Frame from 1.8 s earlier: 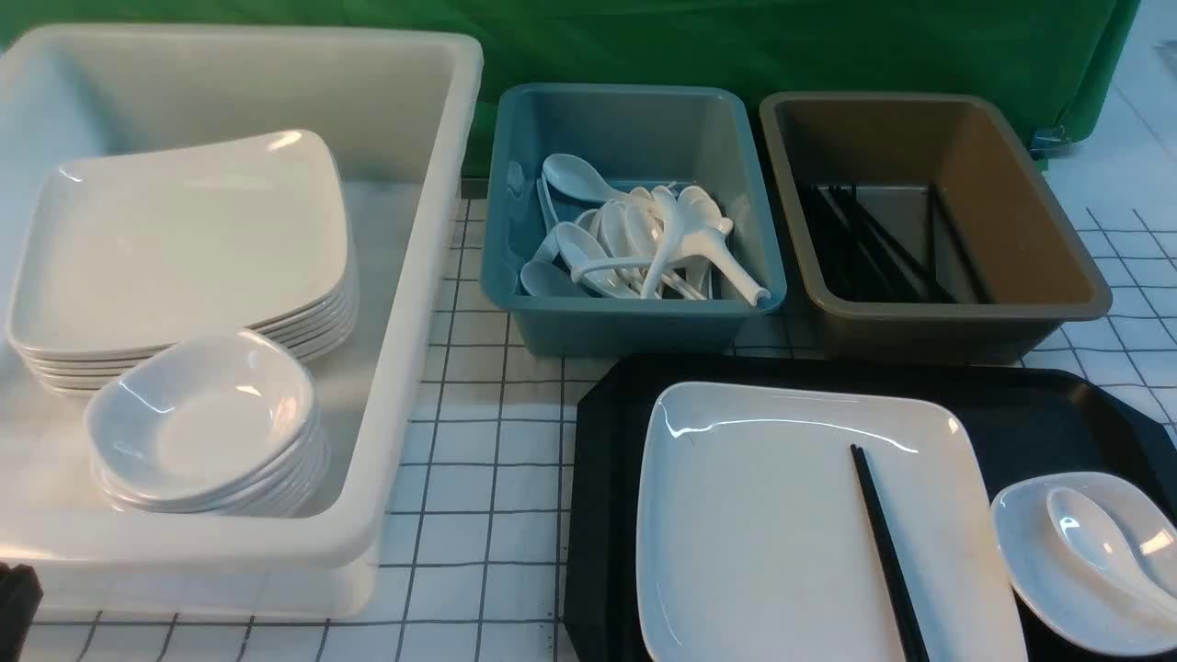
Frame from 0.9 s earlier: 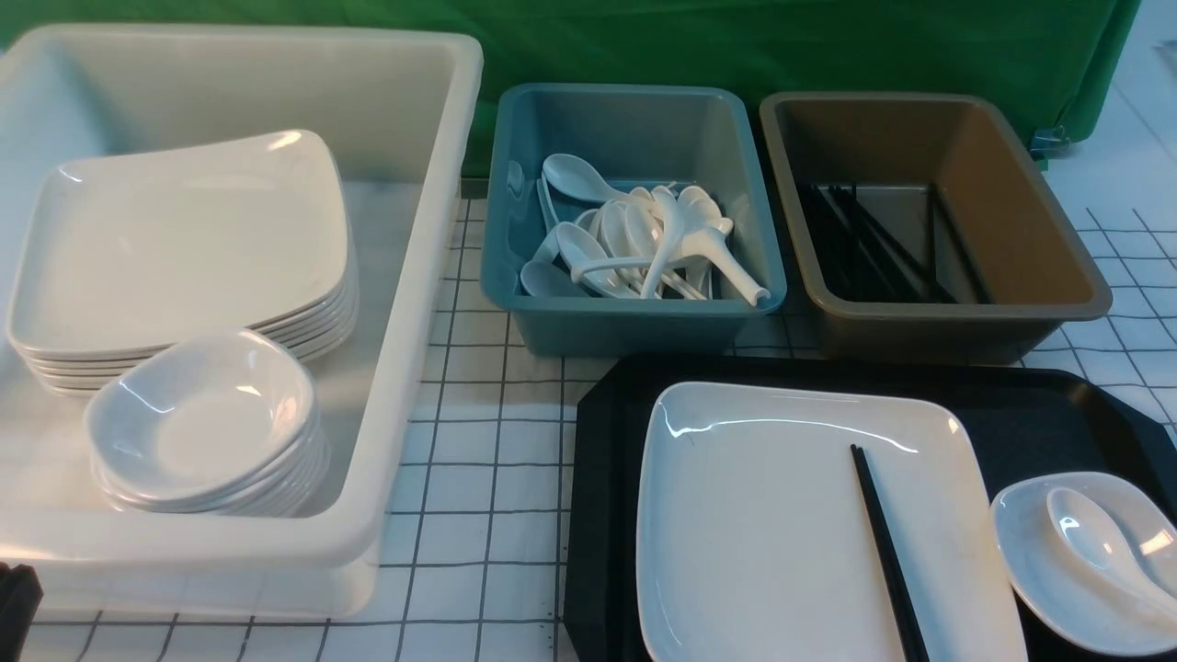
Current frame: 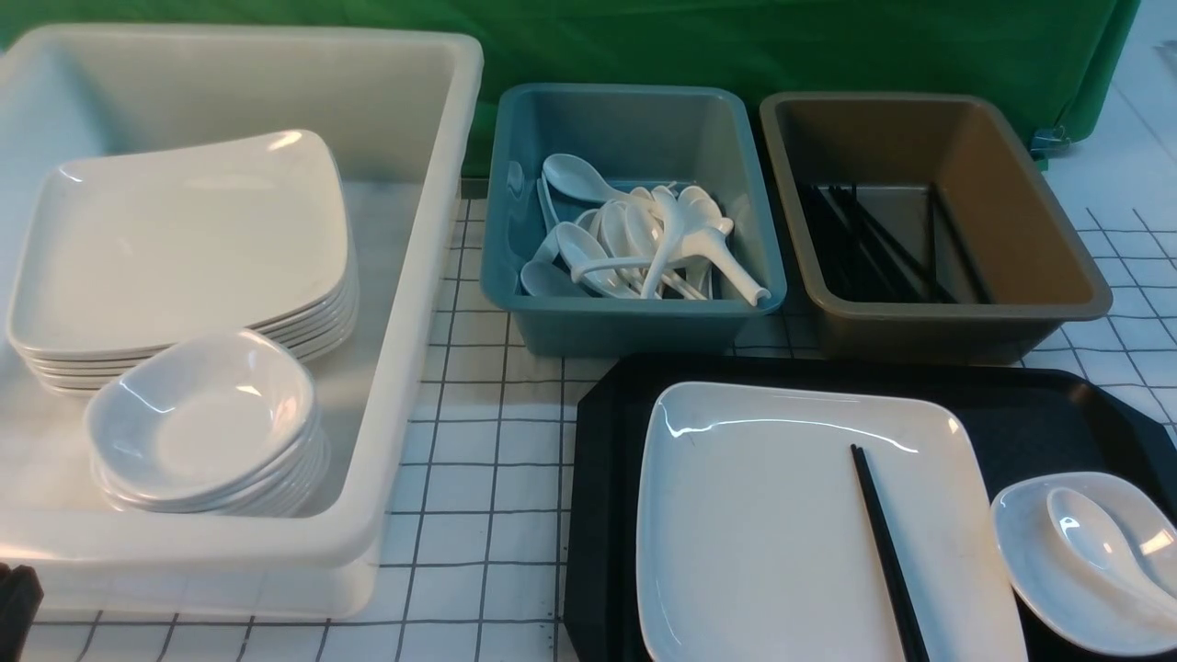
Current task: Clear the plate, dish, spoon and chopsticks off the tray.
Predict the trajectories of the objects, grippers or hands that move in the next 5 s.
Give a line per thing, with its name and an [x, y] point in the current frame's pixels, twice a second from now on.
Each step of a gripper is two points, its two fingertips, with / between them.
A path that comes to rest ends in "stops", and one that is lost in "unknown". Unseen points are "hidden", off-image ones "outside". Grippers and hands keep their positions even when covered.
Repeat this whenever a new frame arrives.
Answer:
robot's right gripper: outside outside outside outside outside outside outside [886, 600]/[952, 588] [865, 644]/[931, 633] [892, 646]/[924, 639] outside/[958, 657]

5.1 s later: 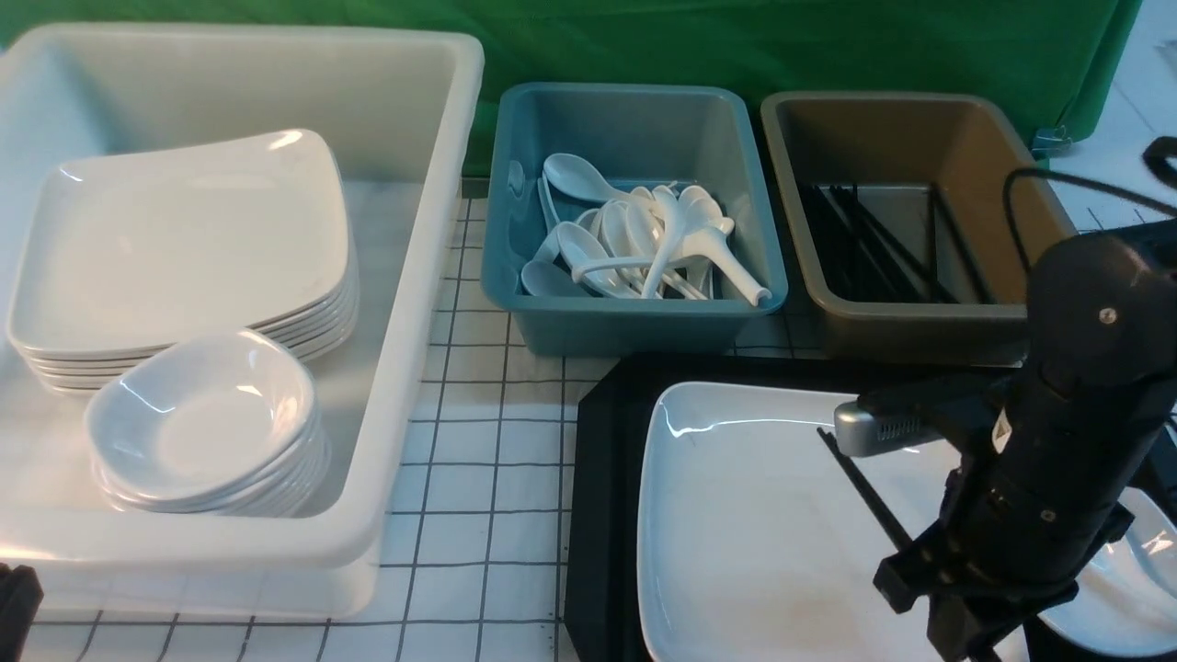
black chopsticks: [909, 546] [962, 311] [988, 77] [910, 239] [901, 246] stops
white soup spoon: [1109, 548] [1109, 548] [1109, 548] [1109, 548] [1109, 548] [1109, 548] [1109, 548] [1115, 547] [1142, 526] [1099, 436] [845, 316]
robot's right gripper: [940, 647]/[964, 638] [949, 379]/[974, 372] [967, 55]/[991, 58] [884, 196]/[922, 204] [1062, 219]/[1067, 219] outside outside outside outside [1175, 563]/outside [787, 175]/[811, 176]

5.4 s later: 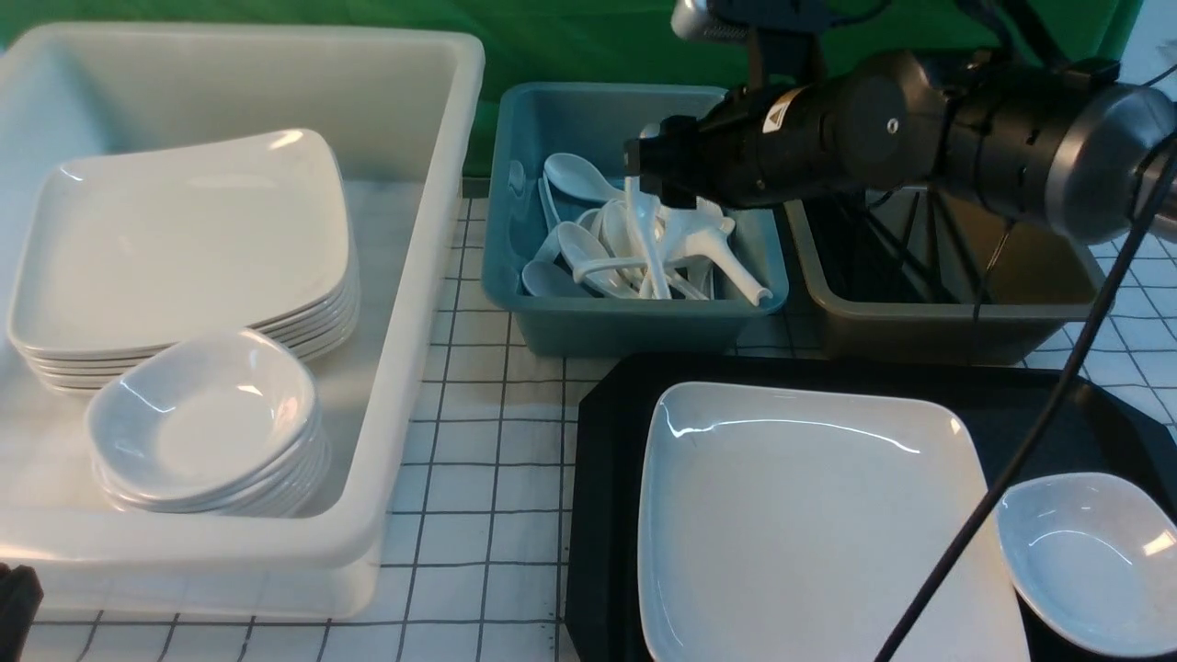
white soup spoon: [642, 221] [599, 219] [581, 219] stops
small white dish: [1094, 561] [1094, 561] [1094, 561] [1094, 561] [1094, 561] [1094, 561] [1094, 561] [1094, 561] [1098, 566] [1108, 556] [990, 417]
robot's left gripper: [15, 578]/[21, 579] [15, 578]/[22, 579] [15, 578]/[21, 579] [15, 578]/[21, 579] [8, 578]/[15, 578] [20, 541]/[23, 539] [1, 524]/[1, 521] [12, 528]/[11, 525] [69, 567]/[70, 565] [77, 573]/[78, 570] [76, 574]/[78, 572]
robot's right gripper: [643, 175]/[696, 176] [719, 136]/[723, 137] [1075, 218]/[1080, 215] outside outside outside outside [1045, 659]/[1118, 611] outside/[1088, 597] [1062, 641]/[1075, 615] [1133, 504]/[1143, 493]

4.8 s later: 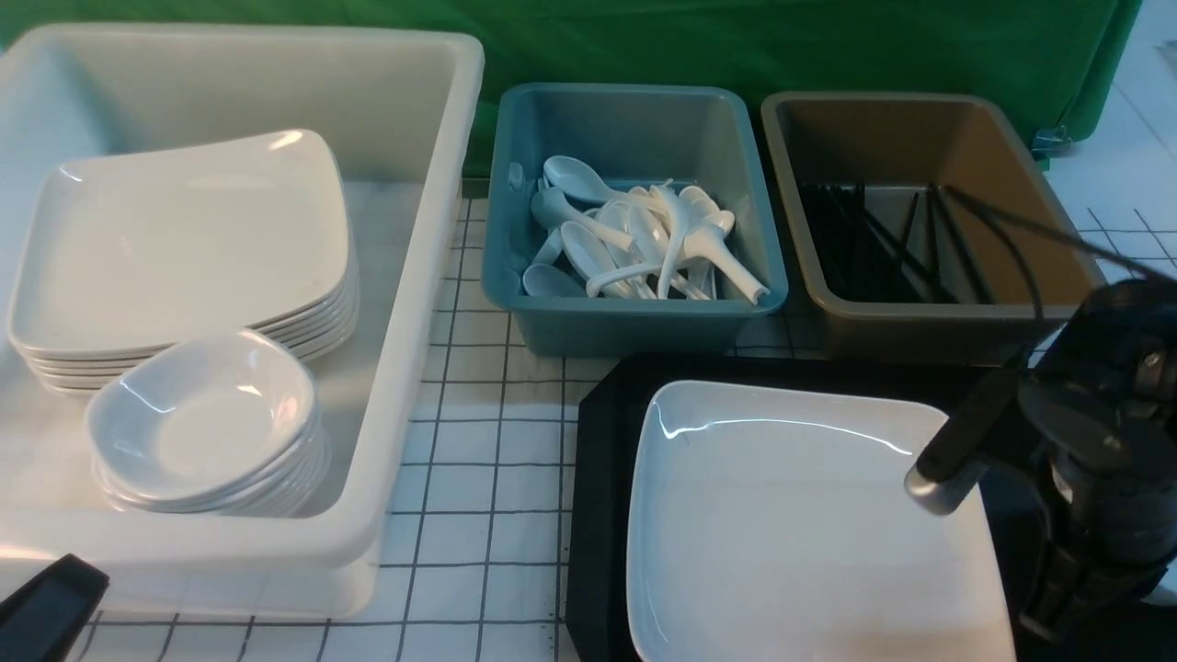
small white dish: [1126, 515] [787, 270] [259, 233] [166, 284] [177, 336] [187, 389] [191, 410] stops
robot's left gripper: [77, 573]/[78, 571] [86, 584]/[88, 582] [87, 586]/[89, 584] [87, 586]/[89, 584] [87, 586]/[89, 584] [87, 586]/[89, 584] [87, 586]/[88, 584] [58, 564]/[60, 562] outside [387, 462]/[393, 458] [631, 515]/[682, 520]
robot's right gripper: [1105, 582]/[1112, 571] [896, 305]/[907, 298] [281, 288]/[289, 275] [204, 366]/[210, 352] [202, 385]/[217, 352] [194, 422]/[224, 377] [355, 382]/[358, 375] [998, 364]/[1002, 358] outside outside outside

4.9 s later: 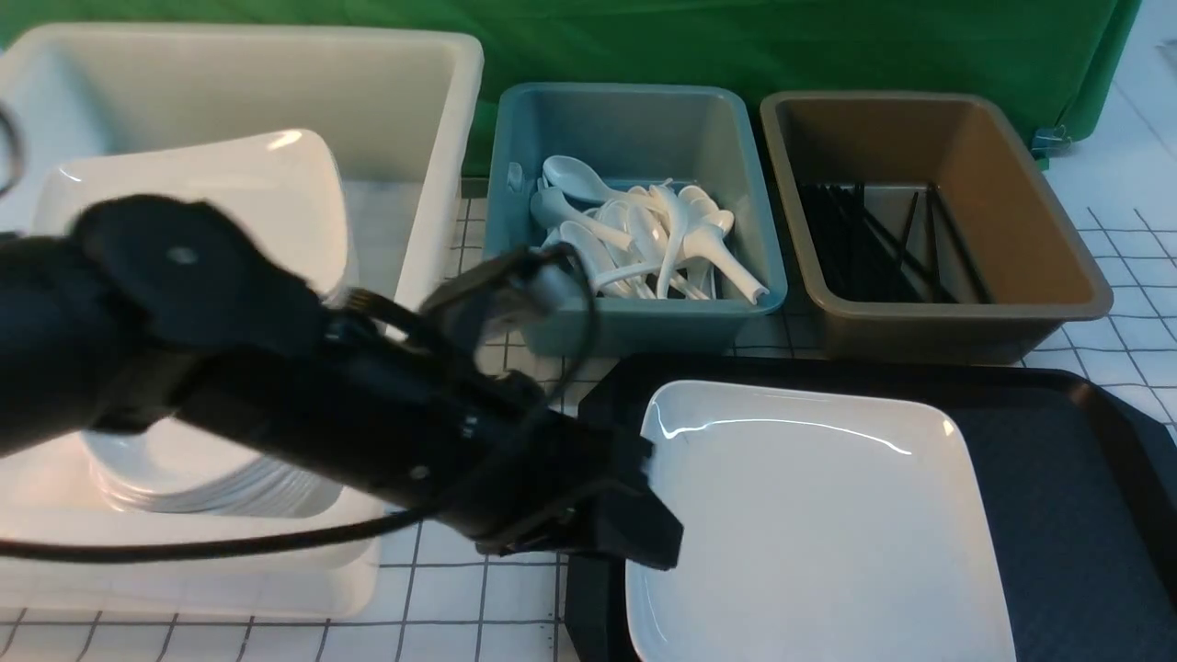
white square plate: [813, 531] [813, 531] [829, 536] [855, 544] [881, 552] [896, 555] [902, 555] [940, 540] [981, 519] [1006, 508] [1006, 505]
black tray: [883, 522] [883, 522] [883, 522] [883, 522] [883, 522] [883, 522] [883, 522] [883, 522] [886, 522] [897, 520] [906, 519]
robot's left gripper: [623, 536]/[664, 532] [640, 458]/[695, 466] [615, 446]/[664, 460] [638, 457]/[687, 465] [681, 495]/[732, 494] [683, 594]/[733, 601] [679, 651]/outside [782, 637]/[839, 656] [799, 574]/[857, 581] [853, 546]/[911, 544] [850, 573]/[906, 567]

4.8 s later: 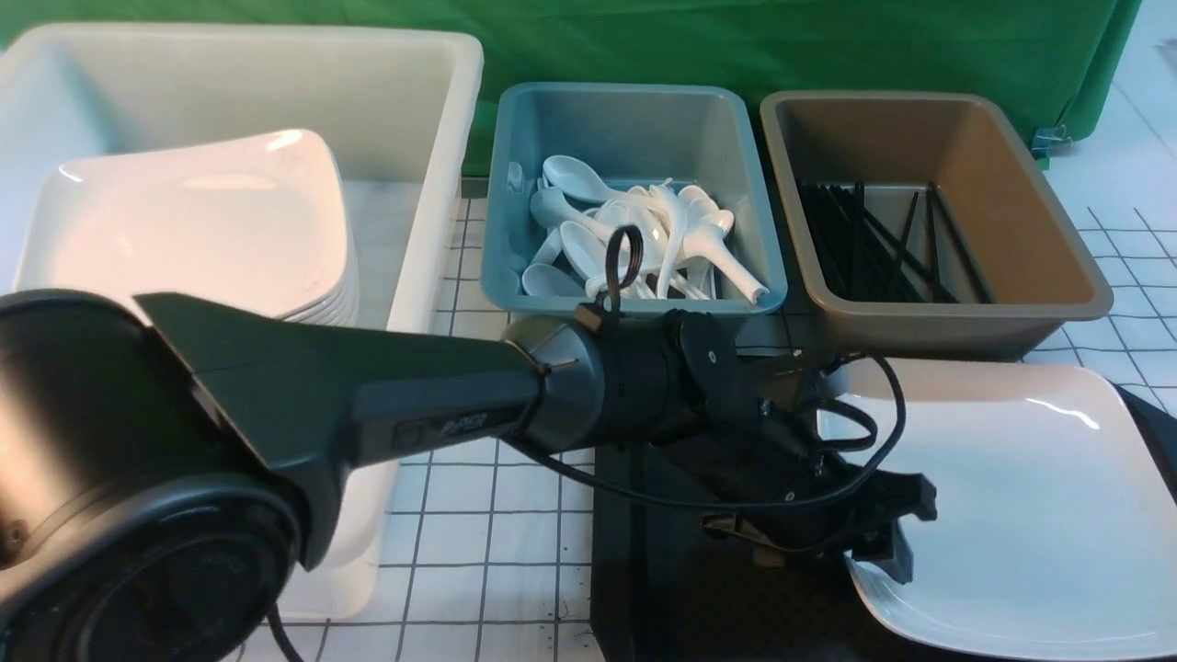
white square plate: [1012, 506] [998, 503] [984, 501] [971, 467] [958, 412] [616, 46] [138, 9] [156, 140] [174, 178] [186, 213] [178, 235]
robot's left gripper: [844, 567]/[900, 564] [858, 574]/[894, 570] [823, 527]/[828, 526] [832, 391]/[836, 391] [803, 291]/[808, 291] outside outside outside outside outside outside/[4, 209]

